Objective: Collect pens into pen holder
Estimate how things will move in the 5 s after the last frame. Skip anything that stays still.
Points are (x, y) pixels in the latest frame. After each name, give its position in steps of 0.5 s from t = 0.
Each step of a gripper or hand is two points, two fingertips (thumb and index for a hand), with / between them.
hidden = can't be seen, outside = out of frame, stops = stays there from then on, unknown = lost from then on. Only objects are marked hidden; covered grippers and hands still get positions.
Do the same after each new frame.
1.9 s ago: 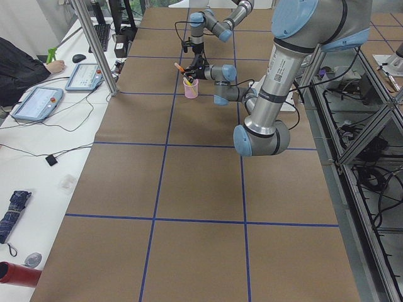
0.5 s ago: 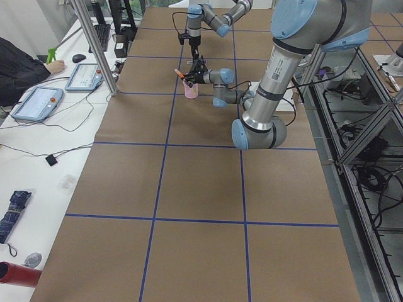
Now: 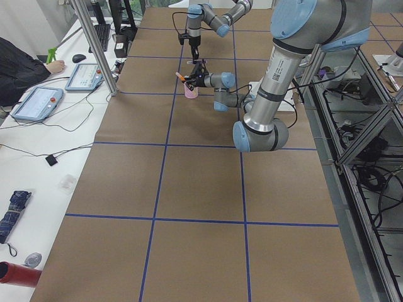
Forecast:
orange pen: (183, 79) (186, 83) (190, 87) (190, 87) hidden hidden (190, 87) stops
purple pen: (196, 62) (195, 62) (194, 60) (186, 51) (177, 46) (181, 54) (184, 62) (187, 69) (188, 75) (189, 83) (190, 86)
human hand: (62, 62)/(65, 66) (62, 62)/(65, 66) (62, 62)/(65, 66) (62, 62)/(65, 66) (60, 60)/(63, 64) (61, 60)/(64, 65) (61, 61)/(65, 66) (62, 62)/(65, 66) (53, 60)/(58, 65) (34, 57)/(40, 64) outside
robot's left gripper: (183, 82)/(184, 80) (184, 83)/(186, 79) (184, 79)/(190, 69) (177, 80)/(183, 69) (159, 101)/(164, 87) (152, 115)/(156, 100) (152, 120)/(156, 105) (151, 123)/(156, 109) (152, 127)/(156, 112) stops
robot's right gripper: (196, 66)/(195, 65) (196, 66)/(195, 65) (195, 64)/(194, 63) (186, 55)/(186, 54) (176, 48)/(175, 48) (179, 55)/(178, 54) (186, 66)/(185, 64) (186, 72)/(185, 70) (187, 75)/(186, 74) (188, 76)/(187, 75) (191, 76)/(186, 71)

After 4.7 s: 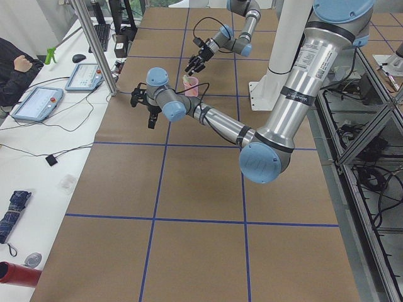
robot's left gripper: (152, 128)/(157, 113) (149, 128)/(154, 113) (140, 136)/(149, 123) (139, 149)/(149, 135) (134, 170)/(145, 154) (124, 214)/(140, 195) (144, 246)/(158, 223) (153, 234)/(161, 211) (158, 225)/(163, 202) stops
robot's right gripper: (189, 77)/(186, 73) (193, 75)/(187, 69) (191, 63)/(187, 55) (191, 48)/(191, 38) (190, 39)/(191, 30) (191, 17)/(189, 9) (194, 8)/(192, 1) (197, 11)/(194, 5) (198, 11)/(197, 6) (199, 10)/(199, 6) (198, 7)/(198, 2)

